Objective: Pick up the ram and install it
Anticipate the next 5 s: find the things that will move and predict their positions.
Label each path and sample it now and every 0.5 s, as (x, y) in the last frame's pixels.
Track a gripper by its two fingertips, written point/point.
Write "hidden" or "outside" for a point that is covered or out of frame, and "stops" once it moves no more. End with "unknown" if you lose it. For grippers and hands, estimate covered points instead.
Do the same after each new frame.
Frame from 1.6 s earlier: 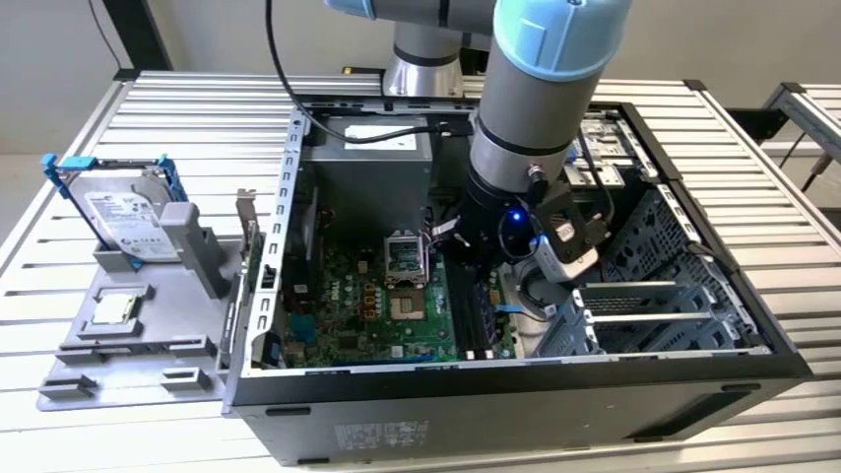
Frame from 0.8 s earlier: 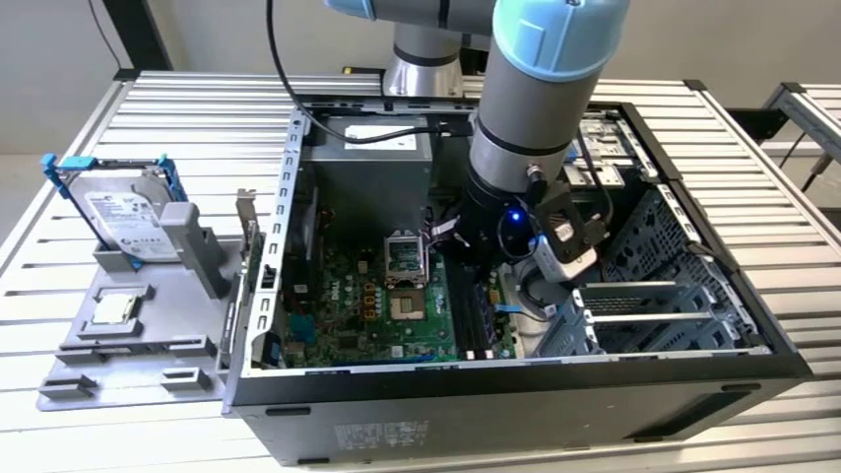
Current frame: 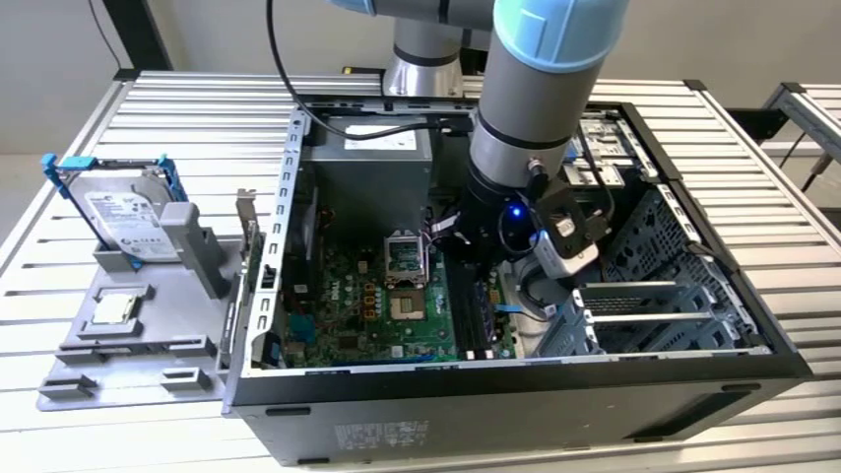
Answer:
black robot gripper: (473, 282)/(489, 282) (473, 284)/(487, 284) (474, 285)/(486, 285) (474, 286)/(485, 286) (474, 286)/(484, 286) (474, 286)/(484, 286) (475, 283)/(484, 283) (475, 268)/(485, 268) stops

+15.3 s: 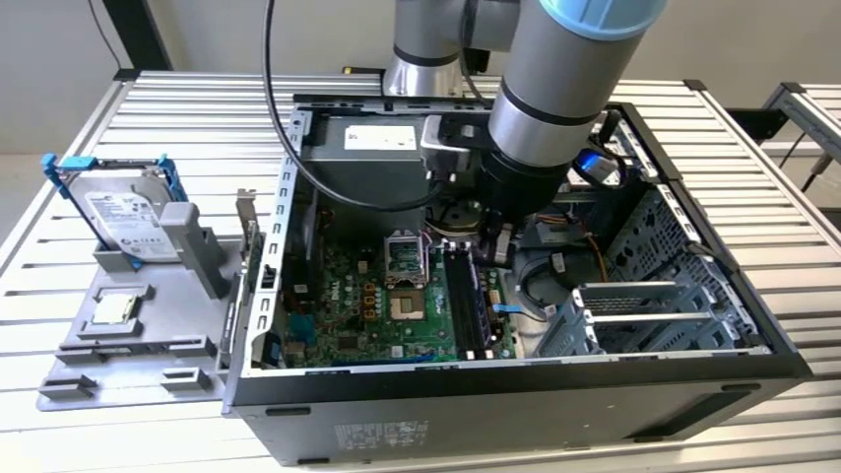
black robot gripper: (490, 267)/(491, 260) (489, 268)/(490, 261) (489, 270)/(489, 264) (488, 276)/(488, 269) (487, 282)/(487, 275) (487, 287)/(487, 281) (486, 293)/(486, 286) (485, 297)/(485, 290) (483, 302)/(483, 295) (484, 298)/(484, 292) (488, 289)/(488, 282)

